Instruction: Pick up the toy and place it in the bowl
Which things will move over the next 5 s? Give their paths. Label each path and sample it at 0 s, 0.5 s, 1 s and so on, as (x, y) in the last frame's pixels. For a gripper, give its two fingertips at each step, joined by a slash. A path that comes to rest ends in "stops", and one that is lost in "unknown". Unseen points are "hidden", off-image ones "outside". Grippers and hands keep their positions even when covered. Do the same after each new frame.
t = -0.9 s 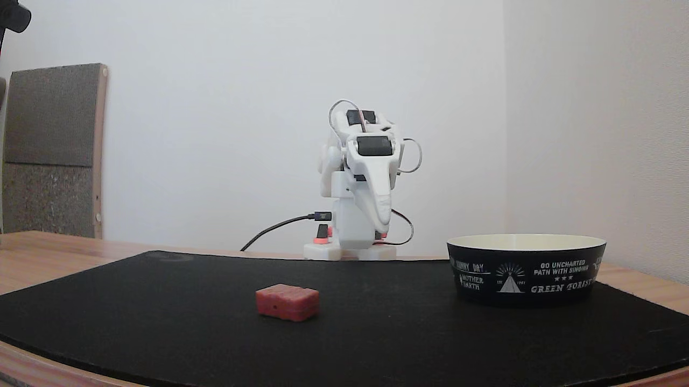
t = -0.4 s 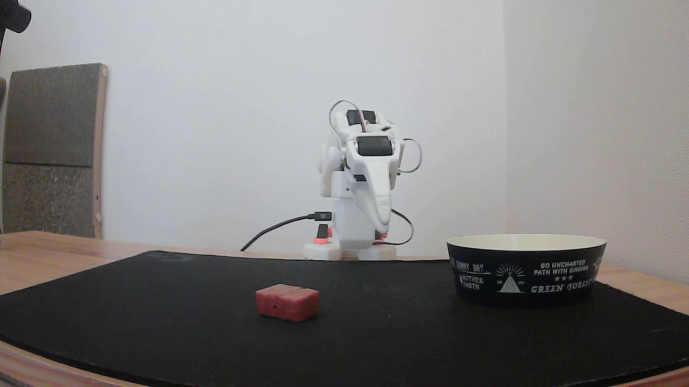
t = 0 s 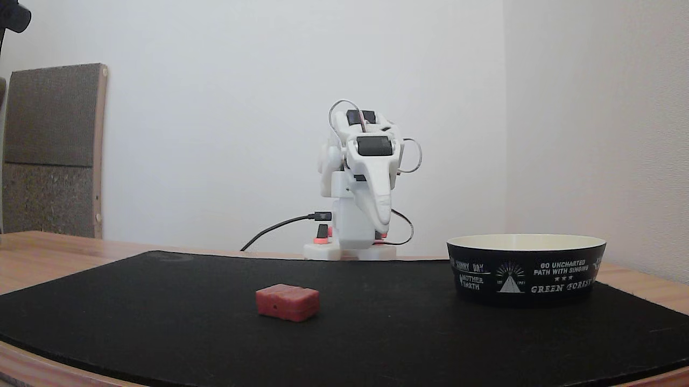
red toy block: (287, 302) (287, 302) (287, 302) (287, 302) (287, 302) (287, 302) (287, 302) (287, 302) (287, 302) (300, 282) (376, 179)
white robot gripper: (384, 224)/(383, 231) (384, 224)/(383, 231) (389, 176)/(383, 231) (352, 173)/(367, 223) (316, 170)/(351, 215) (289, 211)/(336, 242) (263, 263)/(322, 276) (238, 303)/(310, 304) (237, 304)/(307, 303) (285, 295)/(317, 285) (372, 187)/(379, 187)

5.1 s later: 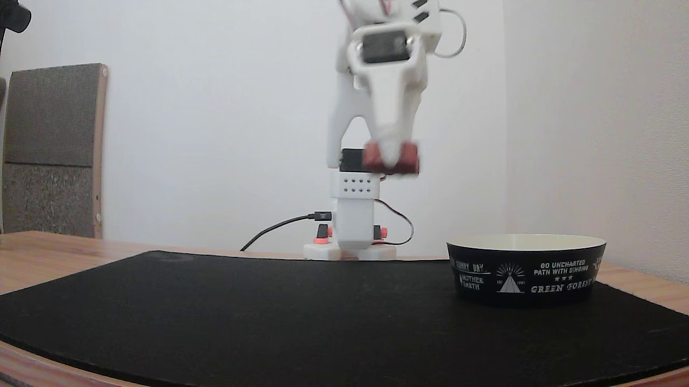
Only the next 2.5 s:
red toy block: (391, 158) (493, 201) hidden hidden hidden hidden
white robot gripper: (390, 166)/(392, 168) (514, 202)/(486, 205) (450, 143)/(431, 185) (395, 220)/(391, 231) (383, 233)/(383, 239) (382, 229)/(382, 237)

